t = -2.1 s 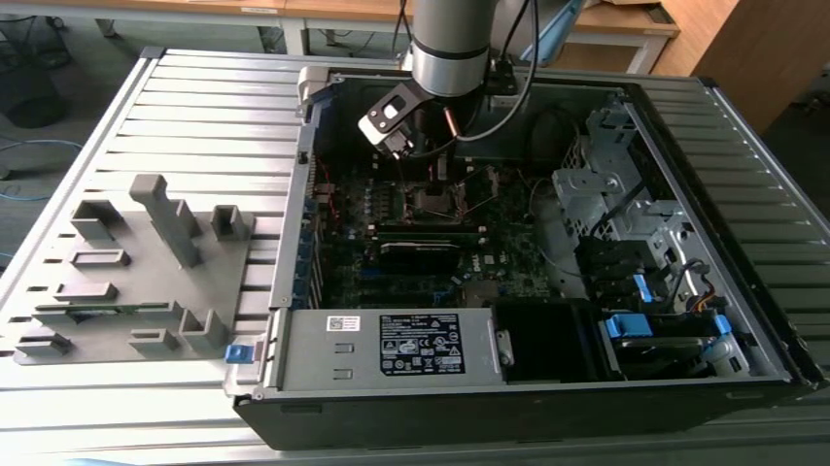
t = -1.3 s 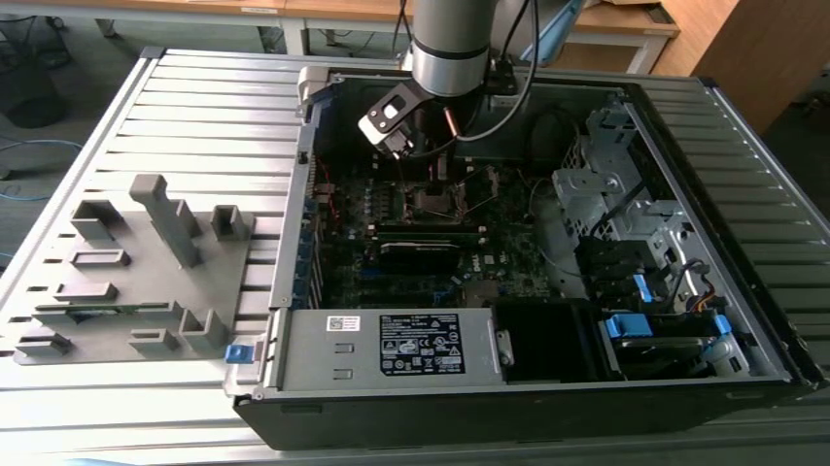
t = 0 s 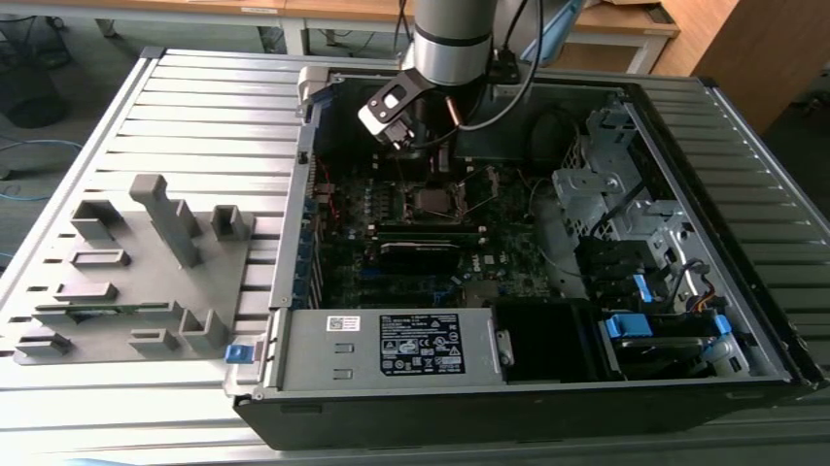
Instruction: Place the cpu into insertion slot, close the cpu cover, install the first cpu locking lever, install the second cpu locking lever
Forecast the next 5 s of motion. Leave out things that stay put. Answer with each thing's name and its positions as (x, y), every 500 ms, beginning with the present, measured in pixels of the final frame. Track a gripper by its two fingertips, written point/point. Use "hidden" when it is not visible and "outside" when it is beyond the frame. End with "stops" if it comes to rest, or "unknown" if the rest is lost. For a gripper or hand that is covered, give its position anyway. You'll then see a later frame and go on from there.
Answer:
gripper: (439, 188)/(439, 188) (440, 185)/(440, 184) (440, 183)/(440, 182) (440, 181)/(440, 181) (441, 180)/(440, 180) (441, 177)/(441, 177) (442, 173)/(442, 173) stops

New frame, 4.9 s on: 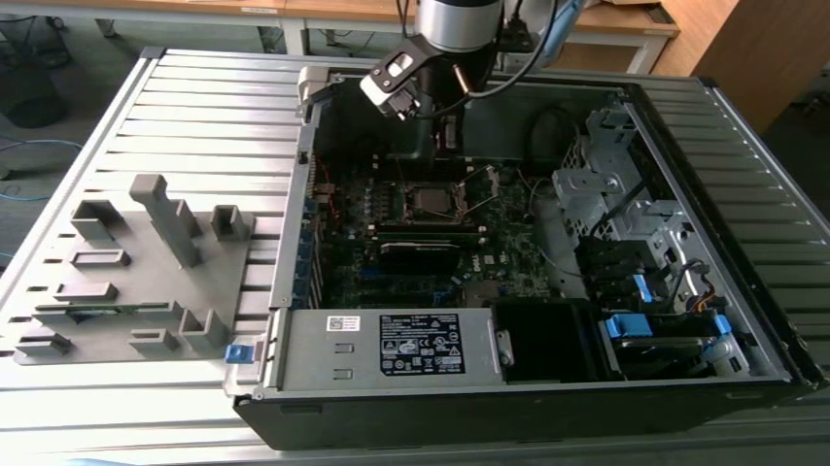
gripper: (444, 170)/(444, 170) (448, 170)/(448, 170) (451, 170)/(451, 170) (451, 170)/(451, 170) (451, 169)/(451, 169) (451, 169)/(451, 169) (451, 169)/(451, 169) (454, 169)/(454, 169) (459, 169)/(459, 169) stops

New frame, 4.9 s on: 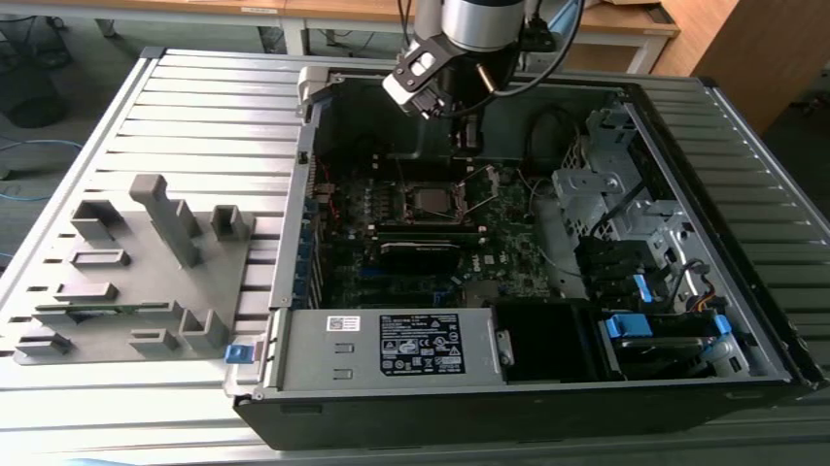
gripper: (460, 169)/(460, 169) (462, 169)/(462, 169) (463, 169)/(463, 168) (463, 169)/(463, 168) (465, 169)/(465, 168) (468, 168)/(468, 168) (473, 168)/(473, 168) (479, 168)/(479, 168) (485, 168)/(485, 168) (493, 168)/(493, 168) (500, 168)/(500, 168)

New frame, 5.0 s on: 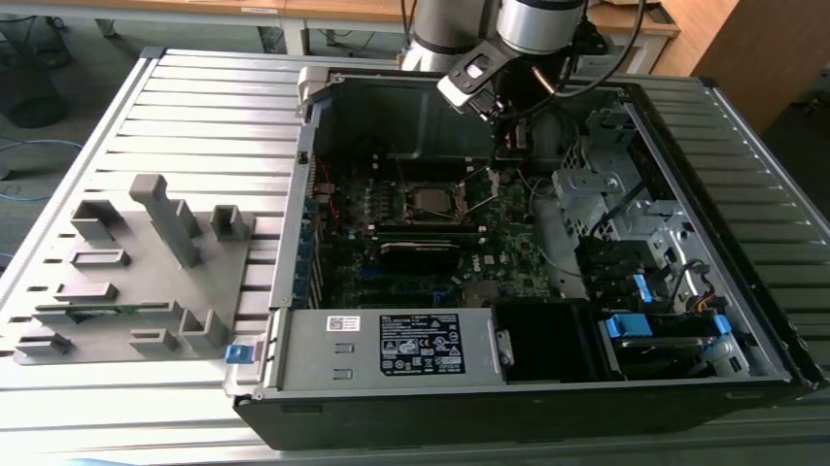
gripper: (500, 168)/(500, 168) (507, 168)/(507, 168) (513, 168)/(513, 167) (515, 168)/(515, 167) (515, 168)/(515, 168) (516, 171)/(515, 170) (515, 175)/(515, 174) (514, 179)/(513, 178) stops

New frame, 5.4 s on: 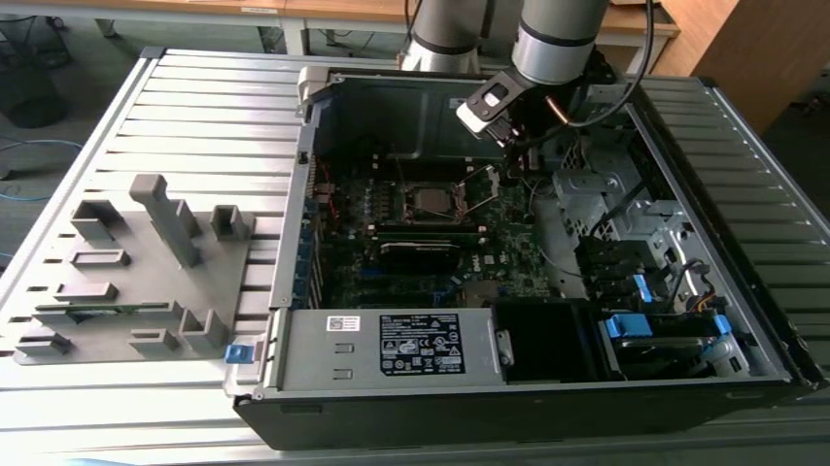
metal CPU socket cover: (479, 189) (479, 189) (479, 189) (479, 189) (477, 188) (472, 186) (467, 184) (463, 184) (458, 183) (440, 195) (432, 201)
gripper: (511, 184)/(511, 184) (511, 184)/(511, 184) (511, 184)/(511, 184) (510, 184)/(510, 184) (503, 184)/(503, 184) (495, 184)/(495, 184) (486, 184)/(486, 184) (477, 184)/(477, 184) (468, 184)/(468, 184) (458, 185)/(458, 184) (453, 185)/(453, 184)

